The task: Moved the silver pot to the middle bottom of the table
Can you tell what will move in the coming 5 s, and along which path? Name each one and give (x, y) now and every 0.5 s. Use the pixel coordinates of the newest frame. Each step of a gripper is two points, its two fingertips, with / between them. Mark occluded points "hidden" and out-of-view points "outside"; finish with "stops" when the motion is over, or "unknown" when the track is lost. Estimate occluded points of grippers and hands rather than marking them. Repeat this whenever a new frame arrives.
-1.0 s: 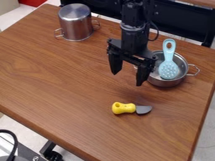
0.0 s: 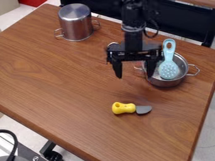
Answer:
shallow silver pot: (166, 69) (166, 69) (166, 69) (166, 69) (167, 69) (166, 70) (159, 69) (149, 68) (128, 64) (95, 66) (73, 71)
light blue brush: (169, 62) (169, 62) (169, 62) (169, 62) (170, 62) (170, 64) (164, 63) (155, 62) (135, 58) (103, 62) (80, 69)
black robot gripper: (120, 78)/(149, 77) (131, 81)/(158, 77) (134, 82)/(160, 77) (140, 81)/(158, 77) (145, 81)/(155, 77) (142, 77)/(149, 74) (135, 73)/(142, 71) (125, 69)/(131, 67) (101, 65)/(107, 64) (69, 65)/(74, 65) (48, 69)/(53, 70)

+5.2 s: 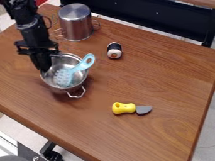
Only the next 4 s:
shallow silver pot: (64, 73) (62, 82) (62, 84) stops
light blue brush: (72, 72) (70, 79) stops
black robot gripper: (39, 70)/(45, 72) (37, 80)/(43, 81) (37, 85)/(44, 86) (33, 79)/(52, 83) (40, 72)/(65, 74) (62, 66)/(89, 68) (82, 64)/(110, 66) (103, 67)/(132, 70) (114, 72)/(143, 75)

